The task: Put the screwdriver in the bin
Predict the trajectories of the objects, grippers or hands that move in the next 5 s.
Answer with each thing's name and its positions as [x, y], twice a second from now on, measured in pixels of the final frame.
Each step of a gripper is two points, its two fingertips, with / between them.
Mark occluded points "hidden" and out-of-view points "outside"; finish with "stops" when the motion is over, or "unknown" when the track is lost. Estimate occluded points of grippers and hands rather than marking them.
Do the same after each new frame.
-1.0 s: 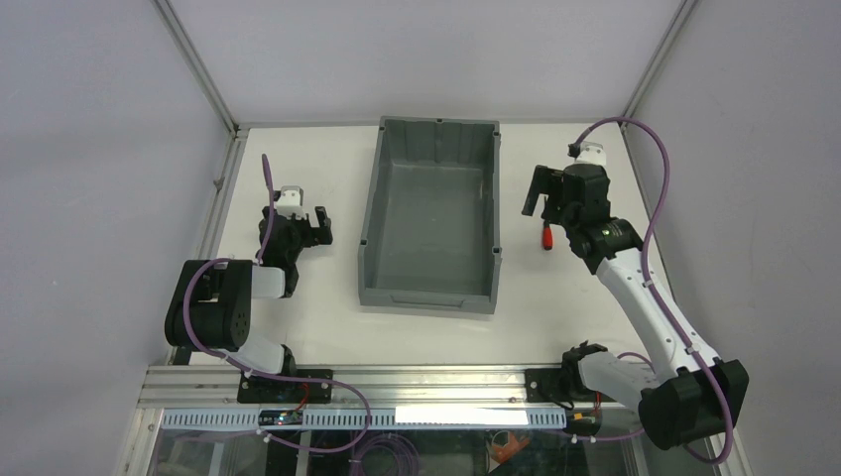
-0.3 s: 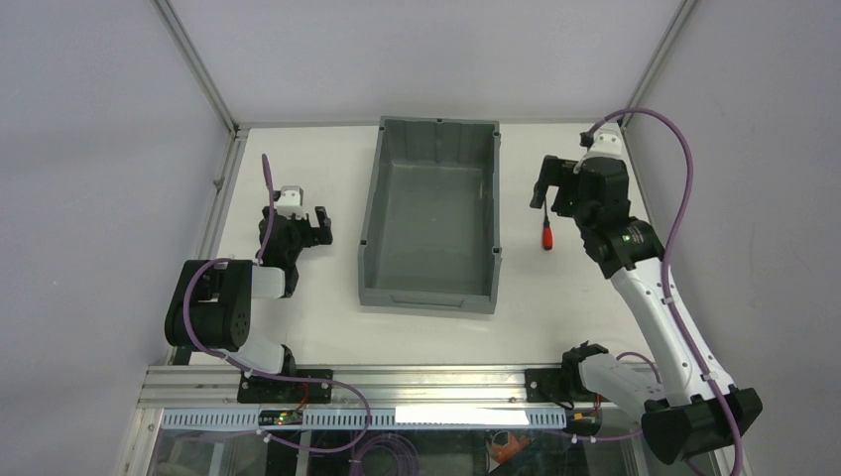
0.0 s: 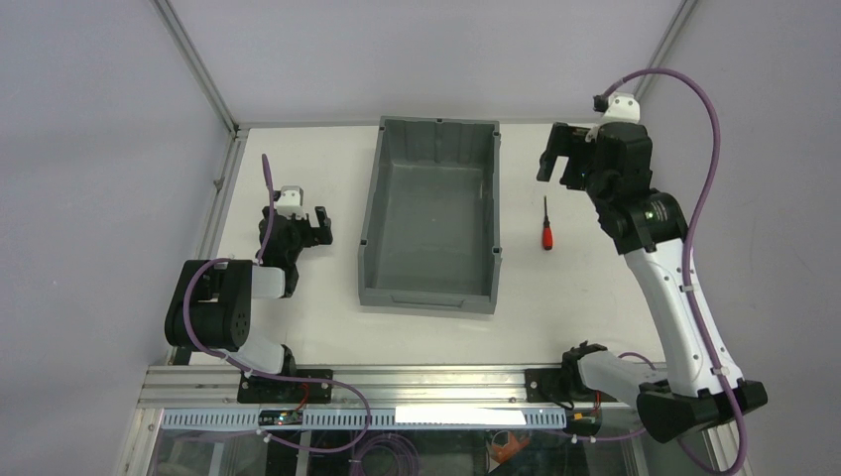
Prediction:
red-handled screwdriver: [547, 226] [547, 226] [547, 226] [547, 226] [547, 226] [547, 226] [548, 220] [546, 205] [539, 179] [507, 157] [471, 162]
right gripper: [541, 179]/[586, 188] [540, 170]/[586, 177] [538, 202]/[577, 210] [533, 223]/[565, 229] [532, 231]/[559, 236] [537, 233]/[553, 237] [540, 229]/[554, 232] [538, 215]/[552, 219] [531, 191]/[544, 196] [500, 169]/[512, 177] [464, 173]/[476, 180]

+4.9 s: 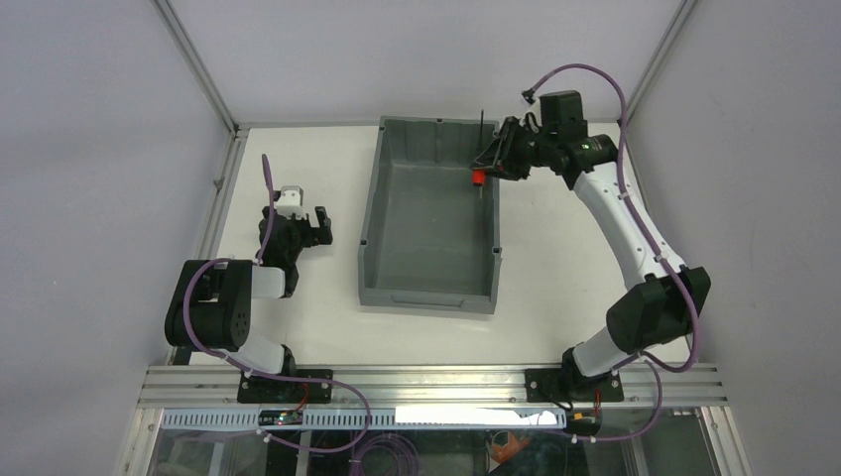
red-handled screwdriver: [480, 153] [450, 184] [439, 206] [437, 217] stops
right gripper: [473, 164]/[485, 172] [442, 196]/[455, 201] [431, 217]/[445, 220] [429, 226]/[443, 229] [428, 229]/[443, 230] [423, 230]/[448, 232] [416, 220]/[452, 222] [415, 190]/[457, 192] [475, 163]/[516, 170] [541, 181]/[582, 195] [544, 212]/[583, 225]

